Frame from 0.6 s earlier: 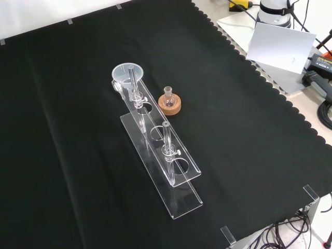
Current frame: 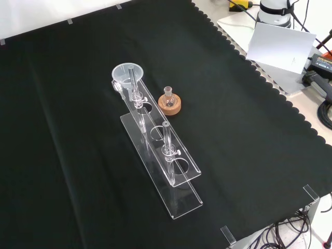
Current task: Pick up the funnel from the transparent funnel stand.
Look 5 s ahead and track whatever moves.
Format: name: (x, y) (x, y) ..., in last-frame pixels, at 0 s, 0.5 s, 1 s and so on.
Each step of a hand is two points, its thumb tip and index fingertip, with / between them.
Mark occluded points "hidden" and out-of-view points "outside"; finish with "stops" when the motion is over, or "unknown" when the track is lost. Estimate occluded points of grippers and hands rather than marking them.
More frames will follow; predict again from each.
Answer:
white five-fingered robot hand: outside outside outside (144, 9)/(107, 1) (137, 38)/(96, 33) (141, 56)/(98, 54) (148, 66)/(102, 66) (149, 73)/(102, 75) (152, 77)/(103, 81) (153, 80)/(105, 84) (153, 82)/(107, 87)

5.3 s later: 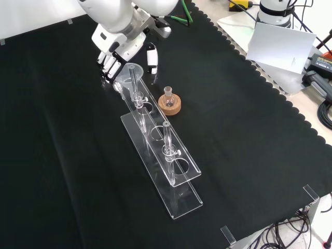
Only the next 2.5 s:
translucent plastic funnel: (129, 77) (131, 76) (132, 72) (133, 61) (139, 48) (143, 40)
white five-fingered robot hand: (154, 84)/(108, 89) (151, 80)/(110, 84) (150, 76)/(109, 75) (151, 68)/(108, 60) (157, 55)/(114, 46) (161, 48)/(117, 37)

